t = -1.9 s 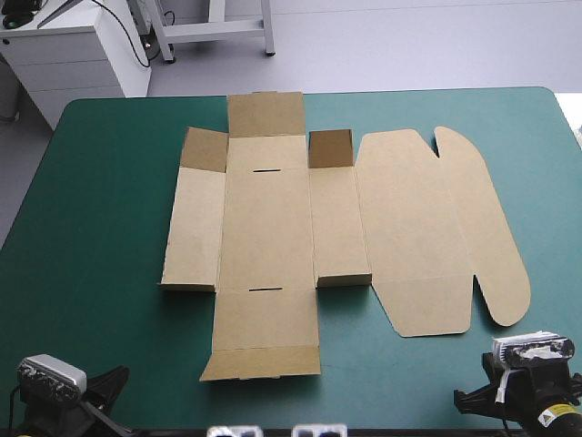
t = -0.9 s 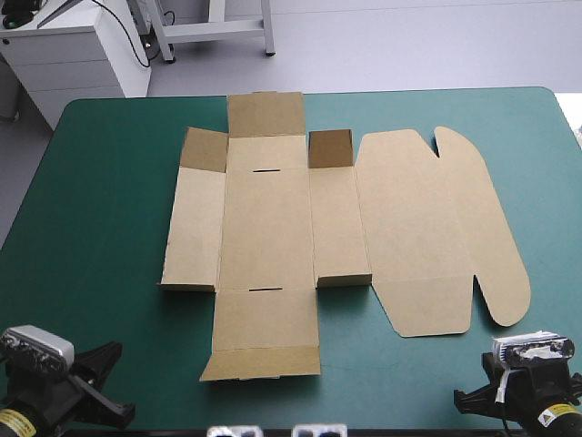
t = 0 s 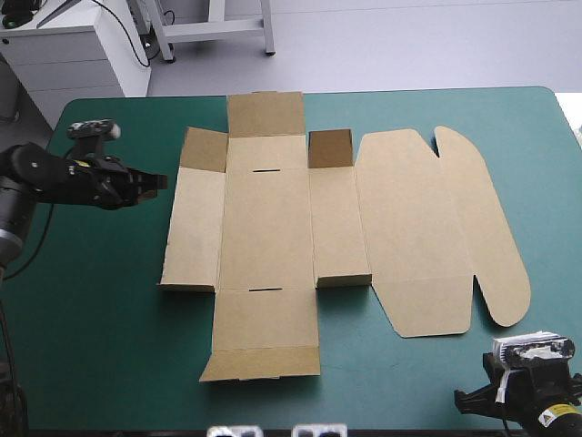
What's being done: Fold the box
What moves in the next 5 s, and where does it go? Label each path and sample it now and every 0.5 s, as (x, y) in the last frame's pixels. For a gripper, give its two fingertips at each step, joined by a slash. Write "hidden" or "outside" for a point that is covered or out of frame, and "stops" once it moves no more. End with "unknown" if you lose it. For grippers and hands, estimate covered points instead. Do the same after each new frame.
brown cardboard box: (336, 233) (336, 233) (336, 233) (336, 233) (336, 233) (330, 233) (324, 233) (318, 235) (339, 256) (351, 284) (341, 288)
left gripper: (156, 193)/(166, 182) (104, 214)/(128, 206) (120, 226)/(142, 214) (149, 251)/(170, 238) (177, 250)/(192, 241) (181, 238)/(194, 230) (186, 226)/(196, 219) (191, 212)/(199, 206) (236, 186)/(243, 188) (285, 171)/(288, 176) (291, 172)/(293, 178)

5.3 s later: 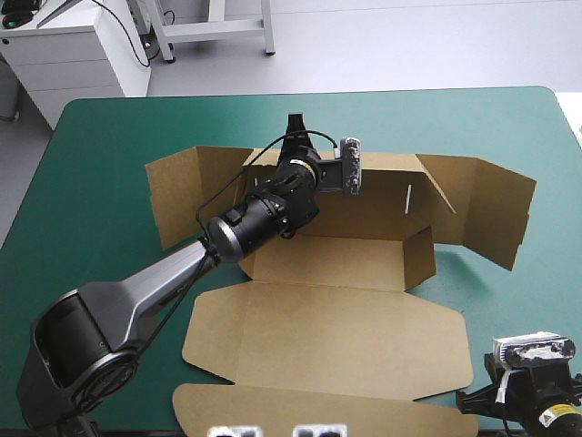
brown cardboard box: (335, 288) (338, 289) (341, 294) (343, 295) (344, 296) (340, 297) (333, 300) stops
left gripper: (291, 173)/(293, 179) (298, 177)/(299, 184) (302, 184)/(303, 191) (306, 190)/(307, 197) stops
right gripper: (458, 399)/(486, 358) (467, 371)/(500, 328) (483, 239)/(515, 212) (462, 151)/(481, 147) (446, 146)/(459, 157) (448, 170)/(463, 180) (441, 207)/(452, 209) (426, 239)/(427, 223) (435, 233)/(440, 214) (443, 227)/(453, 205) (445, 225)/(457, 205)

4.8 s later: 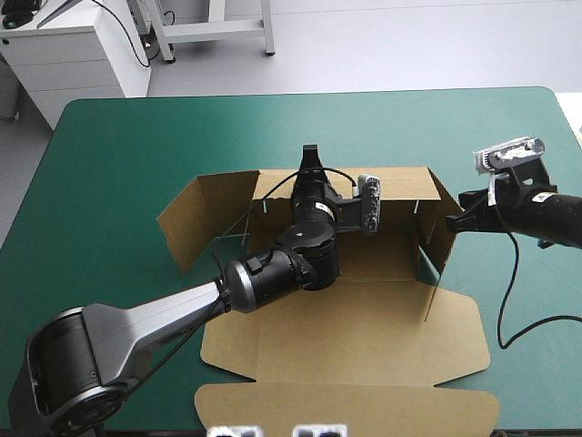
brown cardboard box: (333, 300) (333, 300) (333, 300) (331, 300) (331, 300) (334, 300) (349, 299) (353, 297) (358, 294) (363, 290) (369, 287)
left gripper: (308, 192)/(309, 199) (308, 192)/(309, 199) (308, 192)/(309, 199) (308, 192)/(309, 199) (308, 192)/(309, 200) (309, 193)/(310, 200) (310, 192)/(310, 200) (312, 187)/(310, 211) (314, 181)/(310, 222) (338, 192)/(344, 270) (366, 207)/(385, 326)
right gripper: (447, 223)/(460, 199) (441, 228)/(454, 212) (435, 235)/(446, 224) (431, 254)/(431, 237) (436, 271)/(421, 253) (429, 261)/(407, 241) (426, 252)/(401, 233) (421, 237)/(413, 225) (416, 222)/(424, 216) (414, 209)/(426, 206) (413, 196)/(426, 195)

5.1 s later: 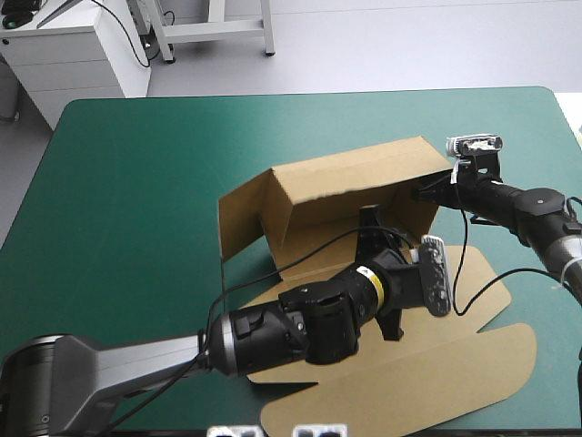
brown cardboard box: (370, 287) (365, 285) (352, 295) (322, 293) (306, 288) (298, 282) (296, 282) (297, 283) (301, 282) (310, 274) (306, 232)
left gripper: (370, 209)/(392, 335) (300, 166)/(351, 297) (154, 136)/(220, 168) (62, 113)/(100, 136) (83, 165)/(112, 171) (90, 180)/(117, 184) (91, 182)/(117, 186) (91, 182)/(117, 187) (91, 183)/(118, 188) (96, 180)/(120, 184) (111, 164)/(124, 163)
right gripper: (413, 194)/(426, 193) (413, 192)/(426, 192) (397, 195)/(413, 196) (377, 172)/(395, 180) (372, 180)/(386, 183) (368, 178)/(382, 179) (365, 156)/(380, 165) (364, 149)/(380, 162) (367, 201)/(386, 201) (370, 196)/(383, 193) (380, 155)/(393, 154)

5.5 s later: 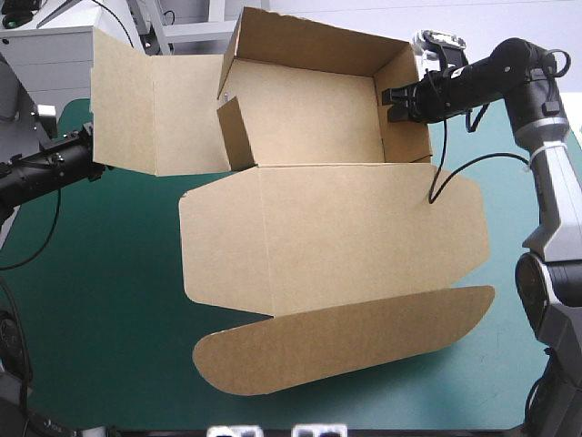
brown cardboard box: (303, 193) (298, 209) (293, 225) (287, 234) (277, 234) (280, 249) (273, 256) (261, 259) (257, 260) (257, 270) (295, 298)
left gripper: (125, 148)/(127, 142) (141, 156)/(143, 150) (156, 164)/(158, 157) (170, 168)/(172, 162) (173, 168)/(175, 161) (172, 200)/(177, 192) (162, 209)/(171, 201) (149, 208)/(163, 198) (133, 207)/(149, 200) (152, 184)/(167, 180) (206, 215)/(219, 216)
right gripper: (388, 116)/(402, 117) (367, 123)/(381, 125) (346, 129)/(360, 132) (330, 133)/(345, 136) (317, 135)/(333, 138) (304, 147)/(319, 147) (299, 154)/(314, 154) (297, 157)/(311, 158) (296, 159)/(310, 160) (317, 170)/(332, 172) (361, 210)/(372, 209)

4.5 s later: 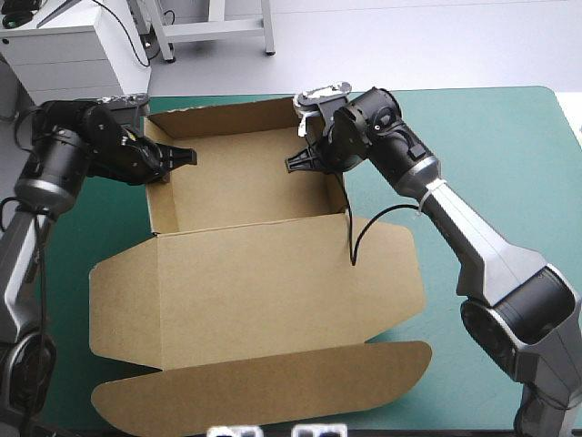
brown cardboard box: (257, 270) (297, 300) (307, 305) (310, 304) (316, 303) (317, 303) (317, 303) (317, 303) (318, 302) (327, 292) (424, 262)
left gripper: (154, 182)/(168, 178) (209, 217)/(222, 218) (217, 222)/(237, 224) (216, 220)/(245, 223) (219, 208)/(255, 211) (218, 192)/(254, 194) (212, 172)/(244, 173) (173, 154)/(192, 177) (134, 268)/(147, 309) (136, 342)/(148, 391) (143, 343)/(153, 391)
right gripper: (318, 171)/(333, 173) (363, 212)/(375, 211) (366, 216)/(383, 214) (360, 213)/(385, 210) (357, 202)/(389, 200) (365, 185)/(396, 183) (379, 169)/(407, 167) (384, 175)/(412, 173) (367, 198)/(396, 195) (373, 206)/(384, 203) outside

